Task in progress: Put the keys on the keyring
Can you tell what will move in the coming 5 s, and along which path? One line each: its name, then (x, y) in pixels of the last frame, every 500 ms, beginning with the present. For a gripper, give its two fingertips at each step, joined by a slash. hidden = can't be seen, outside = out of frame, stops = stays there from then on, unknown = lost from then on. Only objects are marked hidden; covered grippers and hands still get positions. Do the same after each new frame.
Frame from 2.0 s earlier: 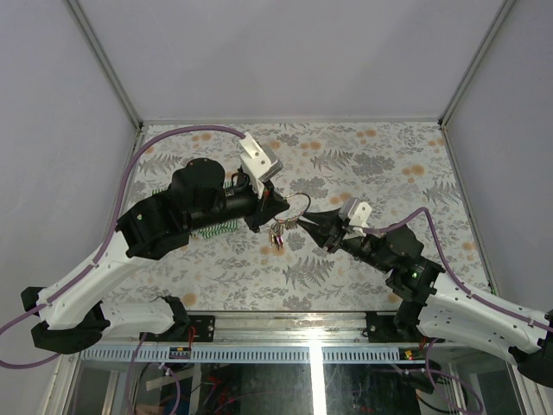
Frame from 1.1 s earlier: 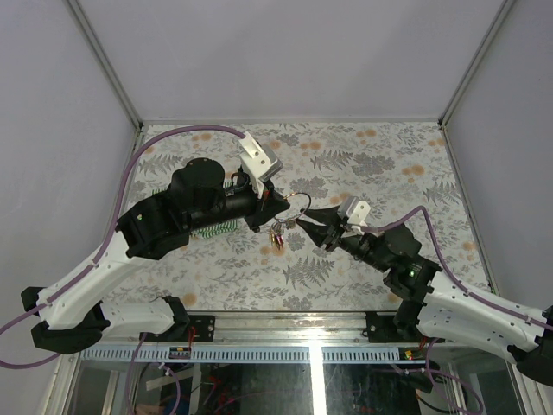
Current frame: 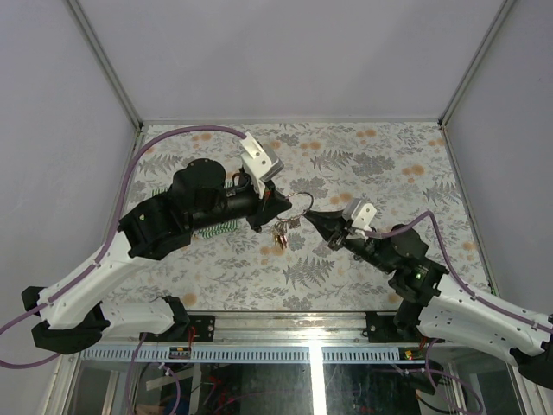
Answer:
large metal keyring with keys: (294, 208) (299, 208) (304, 215) (304, 220) (303, 224) (303, 223) (304, 225) (298, 225) (295, 224) (290, 221) (289, 222)
robot's left gripper: (291, 202)/(292, 203) (289, 205)/(292, 209) (289, 202)/(297, 214) (306, 206)/(314, 220) (315, 212)/(321, 222) (318, 214)/(319, 216) (316, 214)/(316, 215) (310, 219)/(311, 220) (306, 216)/(306, 217) (299, 217)/(299, 219) (295, 220)/(295, 222)
robot's right gripper: (305, 211)/(305, 211) (316, 204)/(316, 204) (323, 206)/(323, 206) (323, 209)/(323, 209) (321, 211)/(321, 211) (321, 211)/(321, 211) (319, 211)/(320, 208) (322, 214)/(326, 203) (327, 212)/(339, 200) (316, 205)/(325, 205) (306, 203)/(314, 205)

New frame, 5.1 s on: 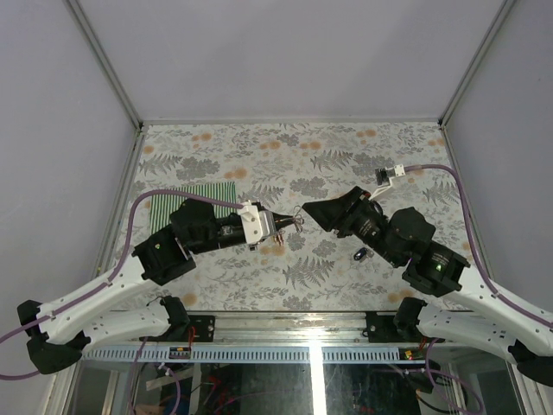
large metal keyring with keys: (289, 222) (288, 223) (288, 224) (290, 223) (297, 219) (310, 211) (313, 207) (312, 208) (310, 209) (306, 212) (304, 213)
robot's left gripper: (295, 220)/(295, 221) (295, 221)/(296, 222) (296, 222)/(296, 223) (295, 222)/(295, 223) (290, 203)/(298, 222) (297, 188)/(311, 206) (311, 190)/(323, 204) (315, 186)/(324, 195) (321, 187)/(322, 188) (312, 196)/(314, 197) (309, 202)/(310, 204)
robot's right gripper: (305, 204)/(312, 205) (298, 205)/(305, 207) (296, 205)/(298, 206) (295, 205)/(295, 205) (306, 194)/(306, 194) (319, 184)/(319, 184) (322, 182)/(322, 182) (322, 183)/(322, 183) (325, 182)/(325, 182) (330, 185)/(338, 183) (323, 191)/(333, 189)

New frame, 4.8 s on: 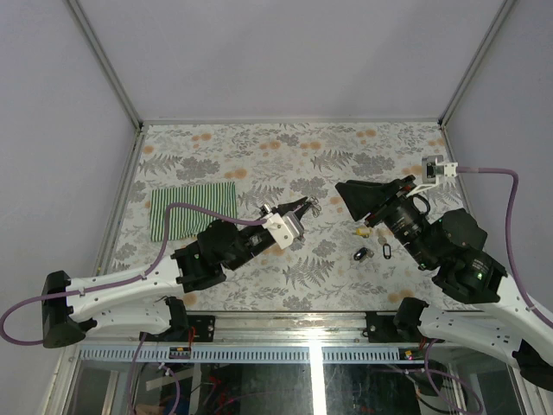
large metal keyring with keys: (304, 213) (303, 214) (302, 215) (305, 217) (305, 219) (306, 218) (305, 220) (307, 217) (298, 214) (294, 216) (285, 217)
robot's left gripper: (310, 200)/(311, 202) (309, 203)/(311, 205) (308, 201)/(313, 210) (307, 201)/(315, 215) (312, 204)/(317, 213) (314, 205)/(317, 210) (314, 207)/(315, 209) (310, 203)/(311, 205) (300, 201)/(301, 202) (295, 204)/(296, 206) (290, 201)/(291, 203)
robot's right gripper: (336, 183)/(346, 181) (309, 203)/(318, 201) (313, 202)/(313, 202) (319, 201)/(319, 201) (319, 204)/(319, 204) (319, 204)/(319, 204) (316, 206)/(321, 203) (333, 203)/(342, 198) (340, 207)/(351, 203) (334, 209)/(346, 206) (325, 212)/(339, 209)

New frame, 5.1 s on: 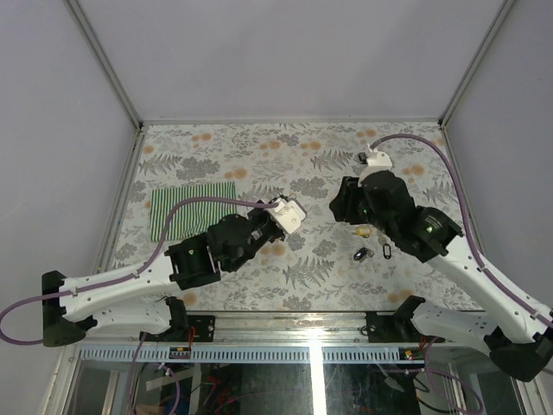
key with black tag: (363, 254) (363, 254) (363, 254) (363, 254) (360, 253) (353, 251) (351, 250) (351, 250) (351, 250) (352, 249) hidden
robot's left gripper: (289, 200)/(290, 201) (281, 191)/(283, 192) (283, 194)/(284, 195) (284, 195)/(286, 197) (285, 195)/(286, 197) (285, 196)/(286, 197) (285, 198)/(286, 199) (278, 192)/(279, 193) stops
robot's right gripper: (331, 205)/(345, 204) (362, 229)/(376, 233) (362, 235)/(376, 239) (363, 241)/(377, 246) (357, 247)/(370, 252) (343, 246)/(353, 250) (351, 239)/(361, 241) (350, 244)/(360, 240) (352, 248)/(358, 245) (357, 246)/(357, 246) (348, 230)/(348, 230)

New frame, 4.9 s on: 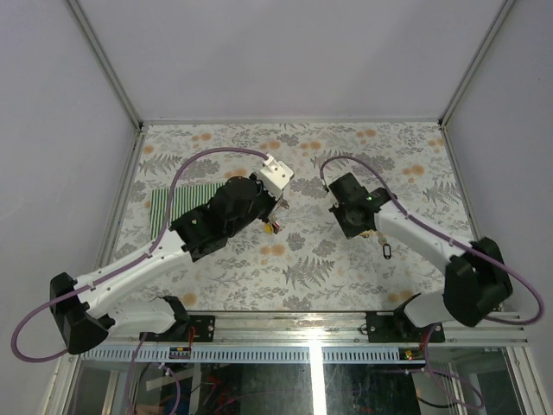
key with black tag: hidden (323, 227) (316, 221) (307, 210) (295, 212) (291, 209) (289, 208) (288, 205) (289, 204) stops
robot's left gripper: (277, 191)/(279, 192) (277, 194)/(278, 196) (283, 201)/(284, 203) stops
robot's right gripper: (352, 232)/(352, 232) (328, 229)/(328, 229) (316, 216)/(316, 216) (308, 207)/(308, 207) (294, 209)/(294, 209) (291, 206)/(291, 206) (289, 202)/(289, 202) (288, 200)/(288, 200) (289, 198)/(289, 198) (290, 197)/(290, 197) (293, 194)/(293, 194)

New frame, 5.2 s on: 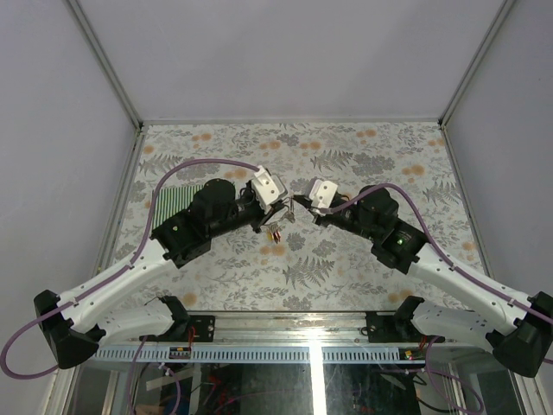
large metal keyring with keys: (277, 214) (278, 220) (279, 225) (277, 220) (275, 218) (275, 222) (277, 232) (280, 240) (282, 240) (284, 240) (291, 233)
key with black tag: (293, 203) (291, 212) (288, 221) (285, 213) (281, 208) (279, 211) (281, 220) (282, 228) (281, 237) (281, 246) (289, 261)
robot's left gripper: (284, 204)/(285, 206) (288, 212)/(289, 214) (289, 217)/(289, 219) (285, 209)/(286, 211) (282, 201)/(283, 203) (277, 210)/(278, 211) (282, 221)/(282, 222) (283, 222)/(284, 224) (284, 223)/(284, 225) (281, 217)/(283, 222) (267, 208)/(274, 217)
robot's right gripper: (295, 196)/(295, 196) (294, 199)/(295, 197) (296, 199)/(299, 191) (300, 193)/(311, 185) (296, 210)/(304, 203) (296, 229)/(301, 214) (295, 235)/(298, 222) (293, 237)/(293, 231) (292, 234)/(292, 234) (293, 233)/(293, 233) (301, 227)/(301, 227)

